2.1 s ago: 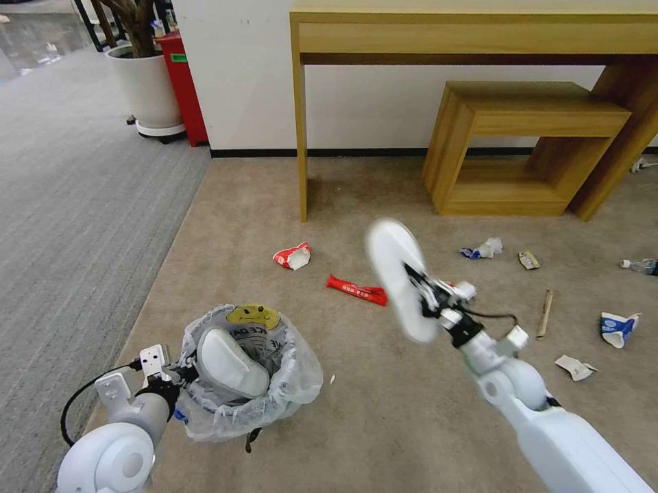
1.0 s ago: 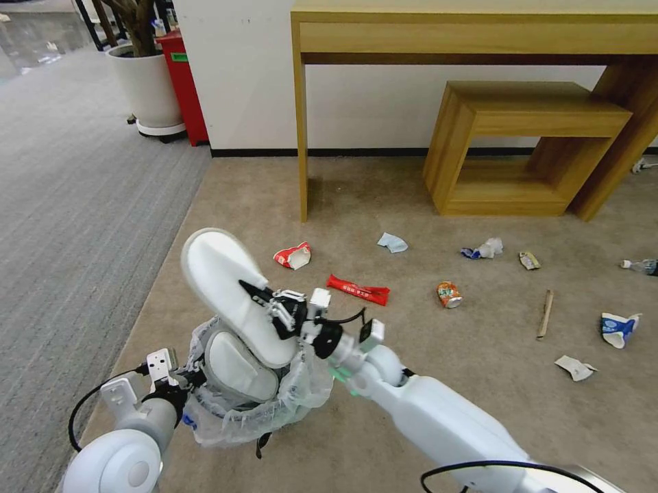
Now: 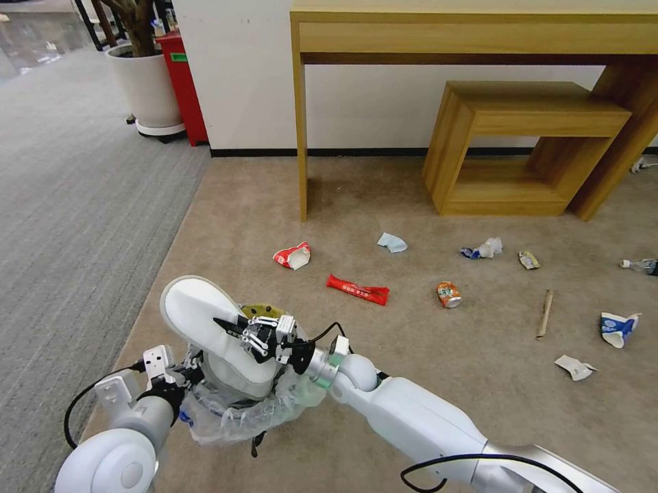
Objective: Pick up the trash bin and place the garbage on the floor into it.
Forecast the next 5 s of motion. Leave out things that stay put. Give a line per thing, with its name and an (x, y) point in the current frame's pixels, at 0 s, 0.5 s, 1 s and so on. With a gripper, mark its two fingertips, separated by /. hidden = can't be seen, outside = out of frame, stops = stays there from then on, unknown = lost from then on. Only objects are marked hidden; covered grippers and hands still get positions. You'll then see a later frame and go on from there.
white slipper: (217, 330) (231, 339) (230, 338) (232, 337) (234, 336) (234, 338) (232, 337) (239, 338) (237, 336) (233, 337) (231, 342)
robot's right gripper: (221, 316)/(218, 321) (251, 282)/(233, 310) (289, 292)/(269, 328) (274, 300)/(256, 344) (263, 319)/(248, 363) (257, 343)/(249, 364) (245, 323)/(236, 345) (256, 321)/(244, 342) (258, 329)/(244, 348) (266, 339)/(246, 357) (257, 323)/(238, 338)

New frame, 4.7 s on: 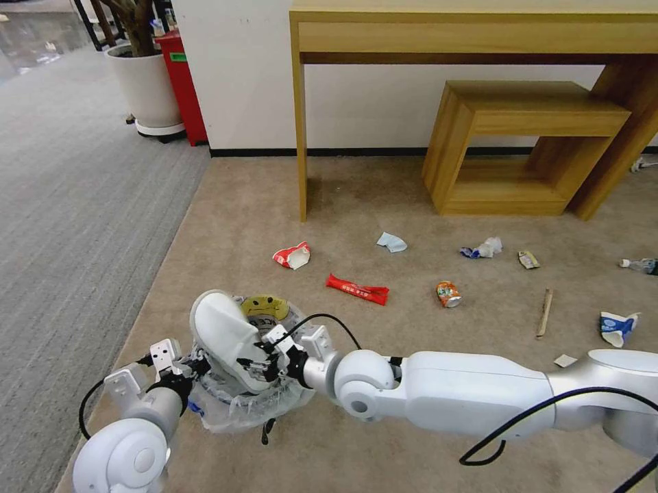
long red wrapper: (358, 290) (358, 290) (358, 290) (358, 290) (358, 290) (358, 290) (358, 295) (360, 307) (363, 327) (366, 354) (368, 375)
orange drink can: (448, 295) (448, 295) (448, 295) (448, 295) (448, 295) (448, 295) (450, 300) (455, 312) (463, 332) (474, 361) (482, 382)
robot's right gripper: (254, 344)/(238, 359) (271, 314)/(245, 334) (299, 278)/(270, 291) (429, 233)/(391, 235) (488, 224)/(445, 220) (500, 230)/(456, 227) (486, 232)/(444, 231) (479, 234)/(437, 233) (478, 233)/(436, 233) (478, 237)/(435, 237) (445, 249)/(408, 257)

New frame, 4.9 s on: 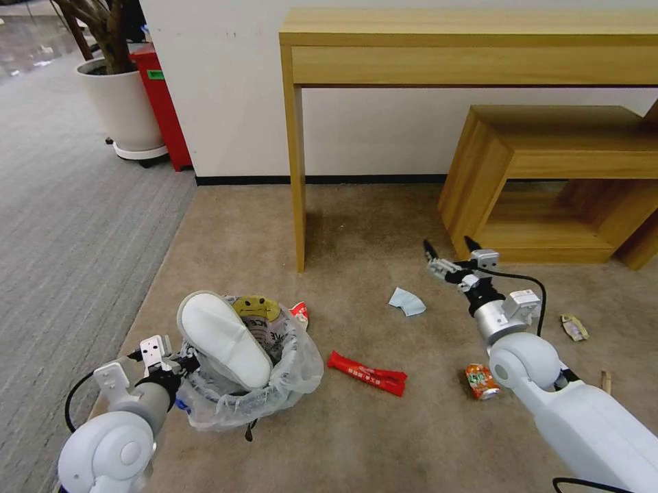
robot's right gripper: (461, 239)/(422, 245) (415, 321)/(395, 348) (414, 361)/(401, 391) (401, 373)/(385, 400) (387, 371)/(372, 398) (375, 380)/(366, 397) (374, 379)/(373, 380) (373, 378)/(369, 385) (376, 367)/(363, 388) (372, 375)/(355, 403) (366, 379)/(356, 395)

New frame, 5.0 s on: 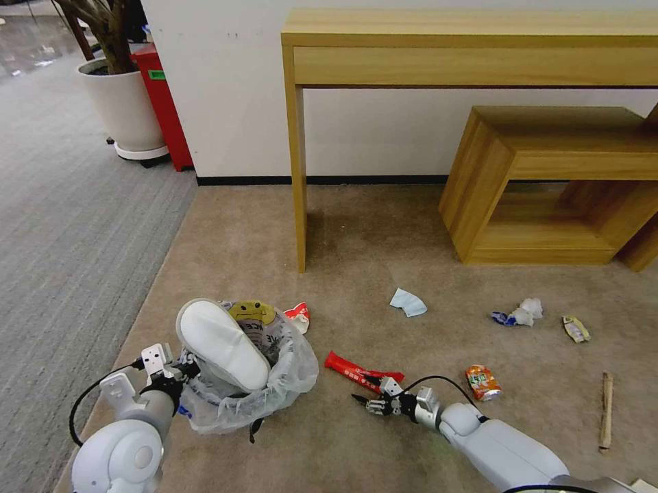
white slipper: (223, 344) (224, 343) (224, 344) (225, 344) (225, 345) (225, 346) (229, 348) (235, 350) (235, 351) (243, 351) (251, 351)
long red wrapper: (364, 375) (365, 374) (350, 359) (325, 336) (300, 324) (275, 359) (266, 372) (266, 370) (272, 363) (275, 365) (278, 367)
robot's right gripper: (366, 379)/(356, 395) (370, 384)/(369, 385) (369, 372)/(369, 373) (350, 324)/(350, 325) (299, 320)/(299, 320) (272, 345)/(272, 345) (259, 363)/(259, 363) (266, 353)/(257, 357) (279, 351)/(250, 363) (283, 349)/(247, 366) (289, 323)/(251, 335)

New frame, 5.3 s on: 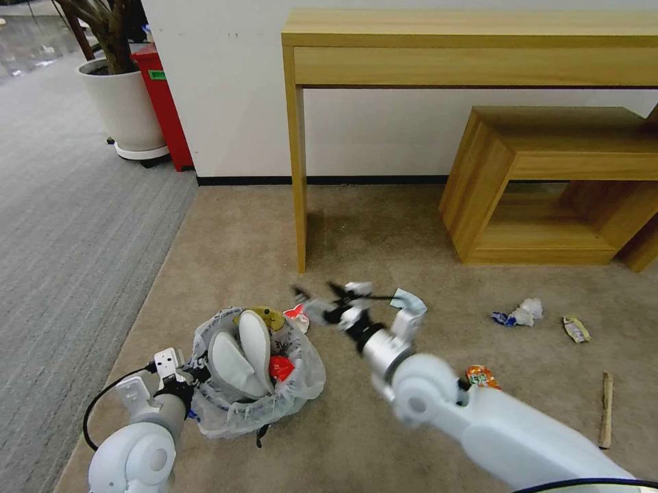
robot's right gripper: (328, 285)/(293, 289) (409, 290)/(373, 290) (491, 347)/(452, 329) (509, 376)/(472, 351) (522, 400)/(486, 372) (527, 403)/(491, 375) (524, 403)/(503, 387) (507, 397)/(498, 391) (518, 397)/(487, 377) (521, 393)/(483, 371) (519, 401)/(481, 379)

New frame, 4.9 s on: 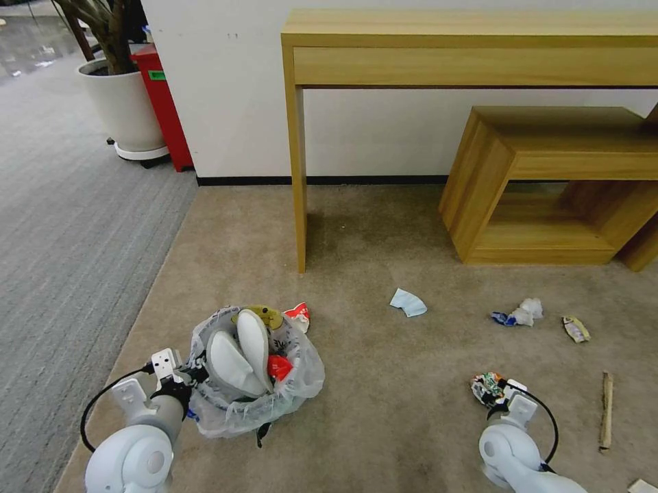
orange drink can: (488, 385) (490, 385) (490, 385) (490, 384) (477, 378) (434, 329) (364, 283) (301, 318) (276, 346) (264, 368) (269, 372)
robot's right gripper: (522, 401)/(483, 379) (507, 397)/(467, 383) (502, 384)/(463, 379) (495, 388)/(464, 385) (478, 385)/(469, 385) (424, 315)/(420, 316) (344, 263)/(341, 265) (289, 318)/(286, 320) (258, 357)/(255, 359) (256, 357)/(240, 367) (267, 344)/(236, 361)

